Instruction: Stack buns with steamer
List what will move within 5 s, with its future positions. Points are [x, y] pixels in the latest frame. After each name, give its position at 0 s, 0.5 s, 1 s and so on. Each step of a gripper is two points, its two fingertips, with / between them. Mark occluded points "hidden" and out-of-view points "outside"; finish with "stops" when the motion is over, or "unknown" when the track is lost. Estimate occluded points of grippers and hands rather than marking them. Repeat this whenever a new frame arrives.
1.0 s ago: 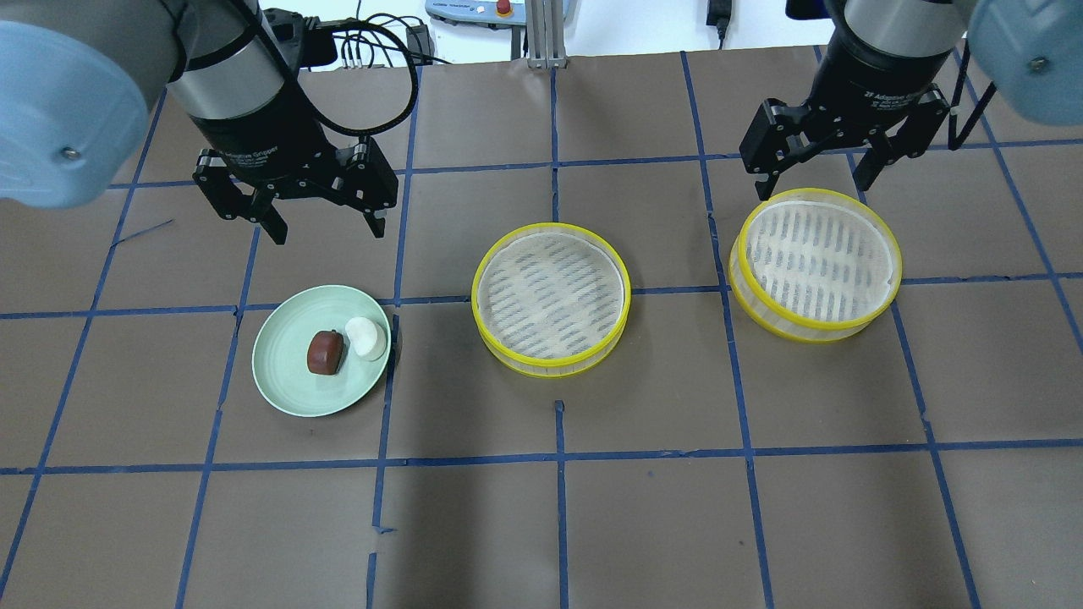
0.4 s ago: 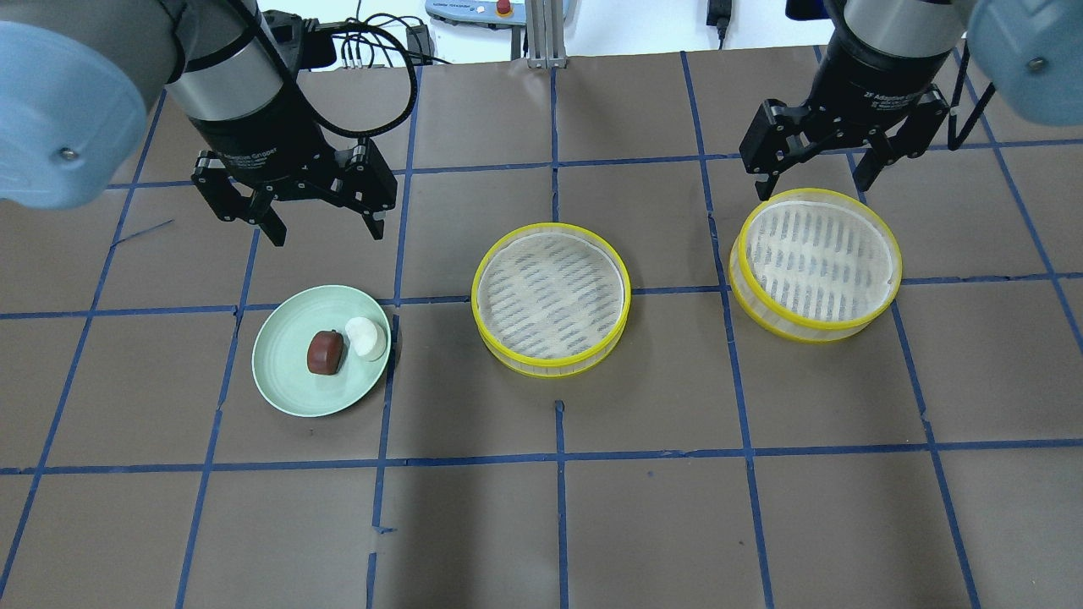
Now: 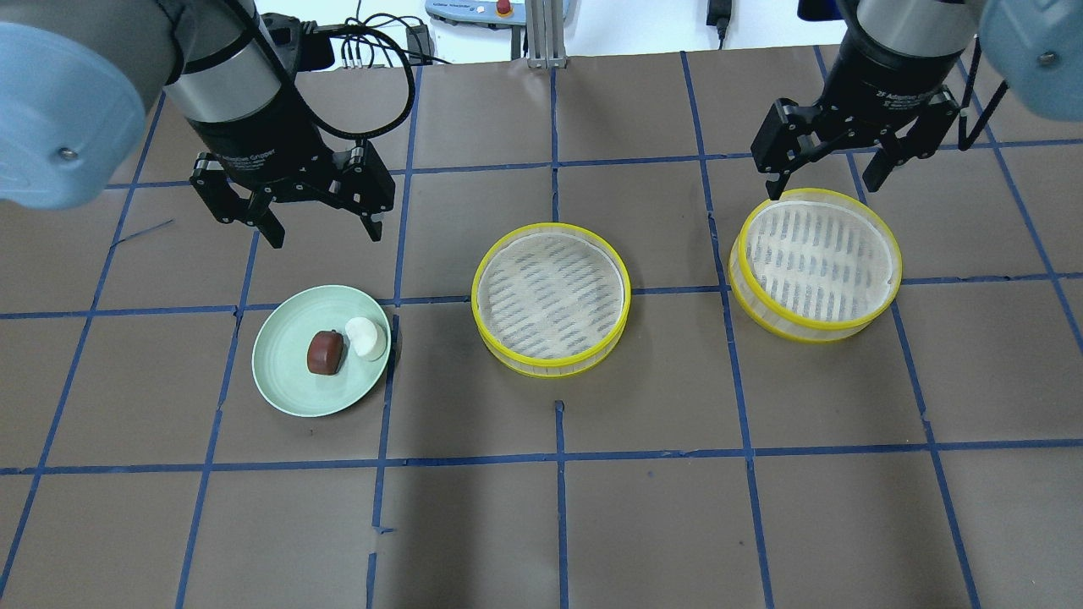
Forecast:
white bun: [366, 338] [366, 338] [366, 338] [366, 338] [366, 338] [368, 332] [370, 313] [450, 257] [491, 264] [501, 281] [501, 281]
yellow-rimmed steamer tray: [816, 264] [816, 264] [816, 264] [816, 264] [816, 264] [816, 263] [817, 257] [812, 231] [779, 222] [723, 221] [638, 231]
robot's left gripper: [286, 242]/[376, 234] [278, 281]/[357, 273] [313, 329]/[373, 326] [344, 331]/[382, 328] [354, 333]/[386, 330] [361, 323]/[365, 323] [379, 284]/[382, 283] [468, 232]/[470, 230] [497, 257]/[524, 243] [450, 260]/[510, 239] [342, 313]/[403, 308]
robot's right gripper: [774, 194]/[864, 187] [846, 200]/[929, 195] [883, 196]/[953, 192] [880, 224]/[943, 220] [862, 254]/[921, 251] [872, 264]/[900, 262] [895, 239]/[901, 239] [884, 218]/[889, 218] [851, 221]/[857, 221] [812, 221]/[818, 222] [719, 236]/[726, 237]

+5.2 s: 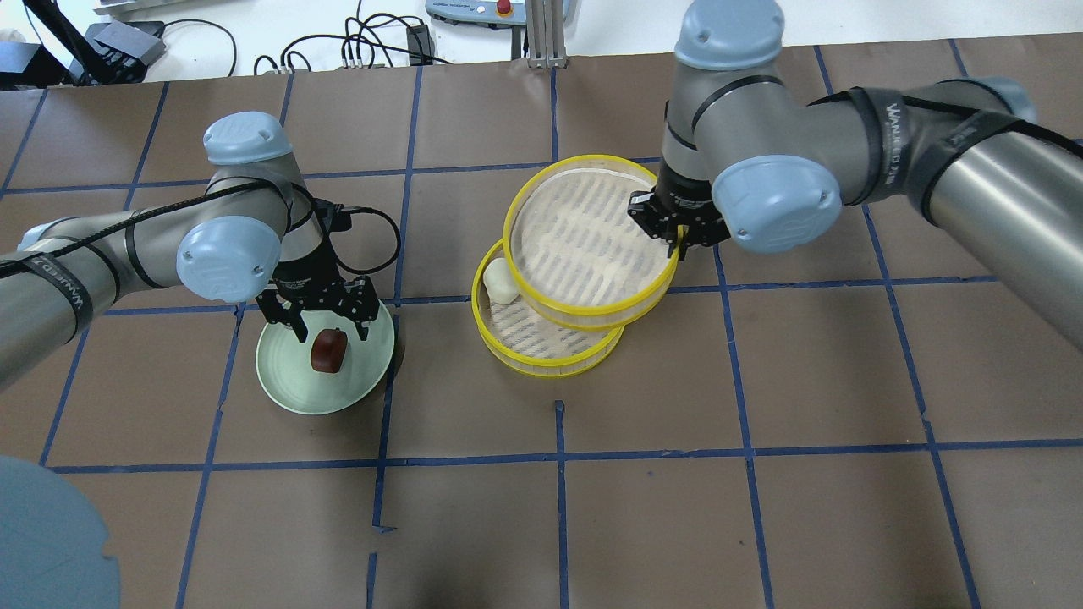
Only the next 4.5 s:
brown bun: [328, 350] [327, 349] [333, 343] [344, 334] [399, 286] [437, 271] [467, 267] [507, 262] [559, 233] [572, 223]
yellow-rimmed steamer tray: [591, 242] [557, 257] [553, 265] [550, 272] stops
robot's left gripper: [310, 337]/[368, 334] [305, 347]/[349, 346] [328, 341]/[334, 341] [350, 319]/[355, 318] [396, 277]/[400, 274] [464, 246]/[468, 242] [506, 252]/[515, 241] [478, 262]/[520, 218] [464, 258]/[515, 211] [371, 228]/[444, 201]
robot's right gripper: [674, 252]/[680, 253] [636, 273]/[642, 274] [629, 284]/[635, 285] [628, 288]/[634, 290] [624, 290]/[640, 293] [633, 260]/[681, 269] [719, 216]/[781, 225] [744, 186]/[823, 190] [753, 192]/[835, 187] [747, 183]/[838, 177]

